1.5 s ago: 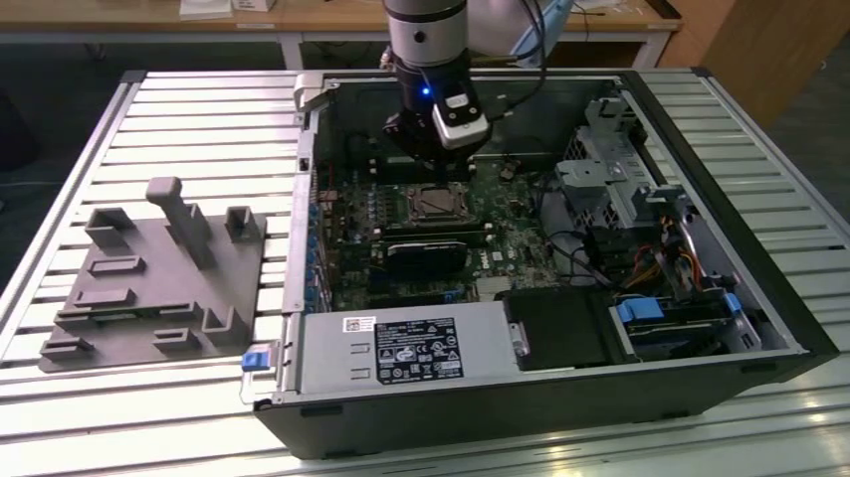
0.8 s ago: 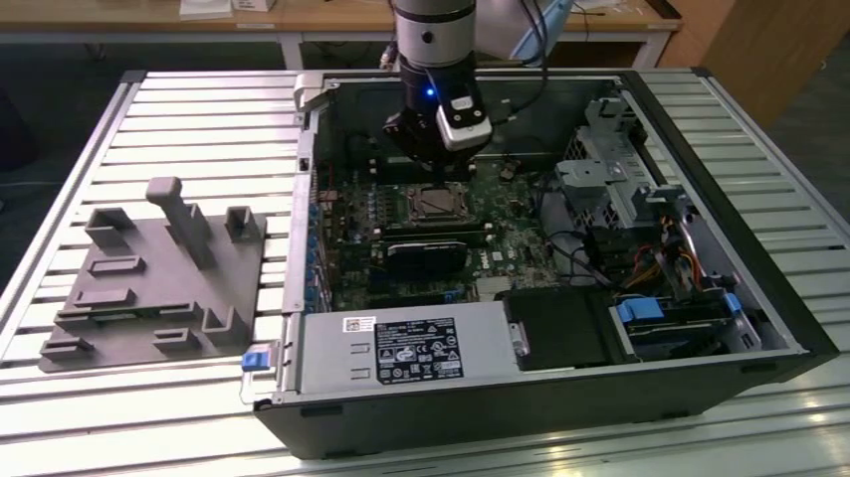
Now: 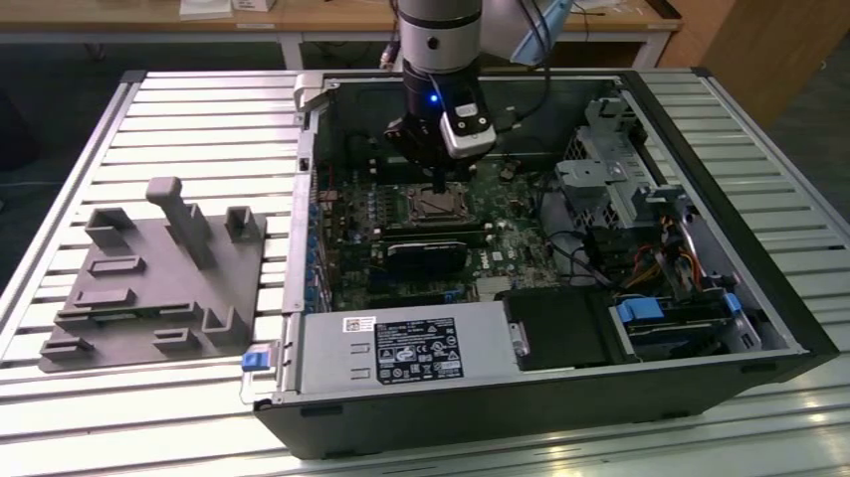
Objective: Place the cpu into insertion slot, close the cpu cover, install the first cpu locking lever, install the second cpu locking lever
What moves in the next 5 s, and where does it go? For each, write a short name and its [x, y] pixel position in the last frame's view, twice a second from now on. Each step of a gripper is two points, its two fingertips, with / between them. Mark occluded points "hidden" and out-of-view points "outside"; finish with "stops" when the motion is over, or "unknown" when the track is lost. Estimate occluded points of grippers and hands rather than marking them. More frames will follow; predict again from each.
gripper: [440, 195]/[440, 195] [441, 200]/[441, 200] [442, 205]/[441, 205] [442, 209]/[441, 209] [441, 211]/[441, 211] [440, 212]/[440, 212] stops

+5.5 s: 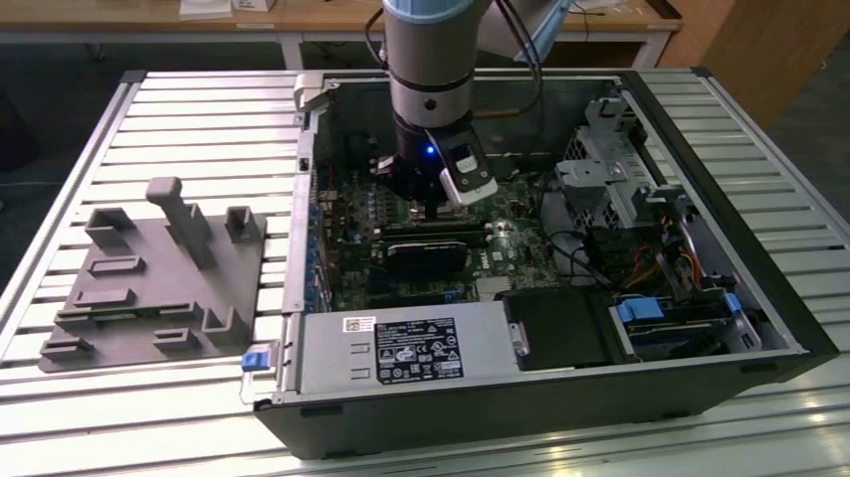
gripper: [432, 221]/[432, 221] [428, 221]/[427, 221] [424, 223]/[424, 223] [422, 224]/[421, 224] [421, 223]/[420, 223] [419, 224]/[419, 223] [418, 226]/[417, 226] [415, 227]/[415, 227] stops

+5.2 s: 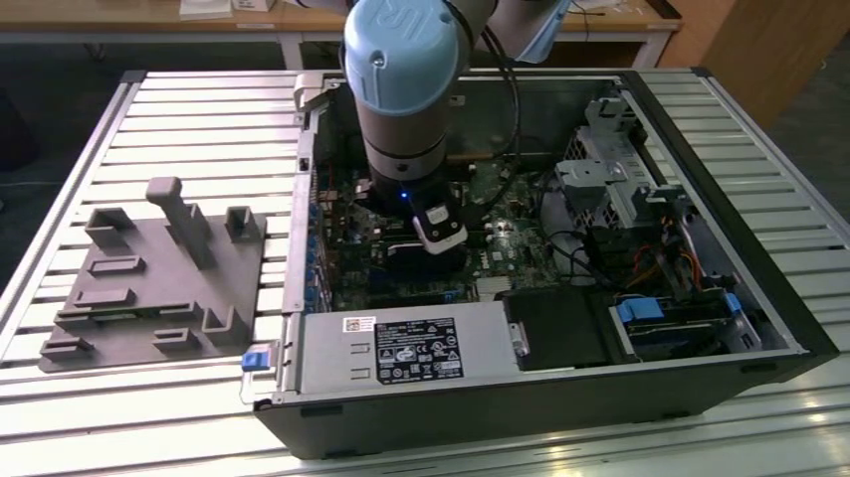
gripper: [411, 228]/[411, 228] [411, 228]/[411, 228] [410, 227]/[410, 227] [409, 225]/[408, 225] [407, 225]/[406, 225] [406, 225]/[405, 225] [405, 225]/[405, 225] [406, 222]/[405, 222] [406, 222]/[405, 222] [406, 217]/[405, 217] [406, 208]/[405, 208]

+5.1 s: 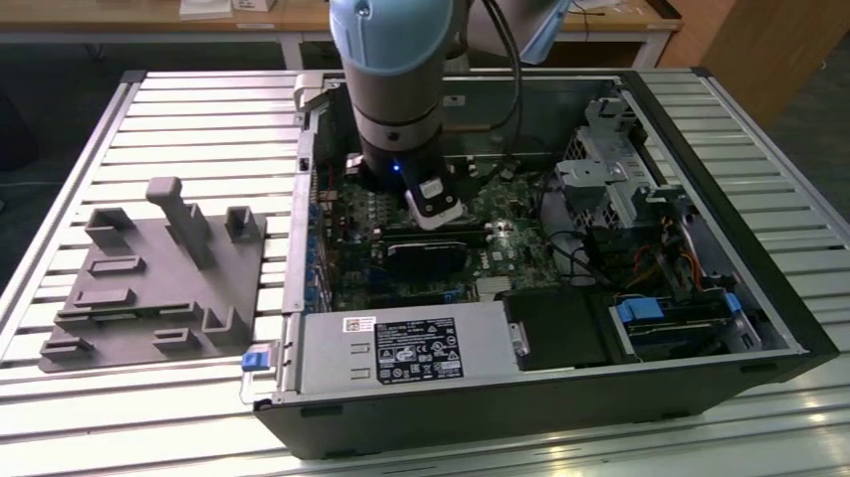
gripper: [406, 206]/[406, 206] [406, 199]/[406, 199] [408, 201]/[408, 201] [416, 203]/[415, 203] [425, 205]/[425, 205] [432, 206]/[432, 206] [433, 209]/[432, 209] [432, 213]/[432, 213] [430, 217]/[429, 217] [424, 220]/[423, 220] [422, 223]/[421, 223]

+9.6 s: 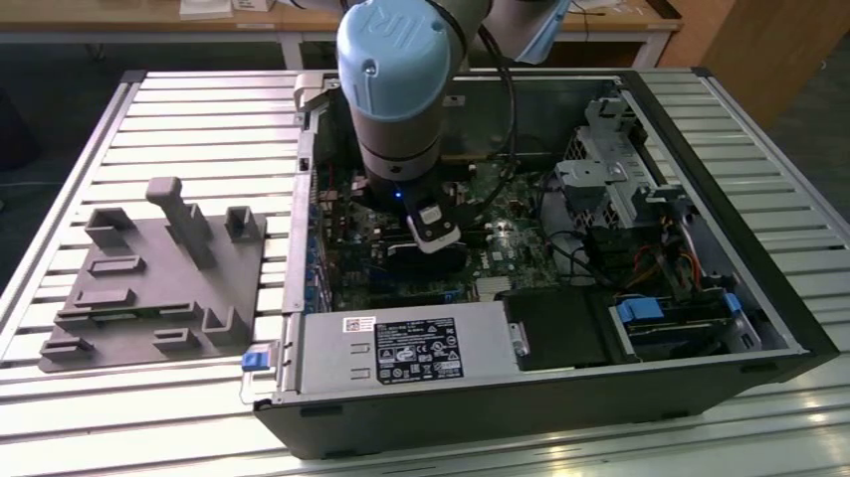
gripper: [408, 224]/[407, 224] [408, 221]/[407, 221] [408, 214]/[408, 214] [409, 213]/[408, 213] [410, 217]/[410, 217] [419, 216]/[418, 216] [428, 214]/[428, 214] [433, 210]/[433, 210] [435, 206]/[435, 206] stops

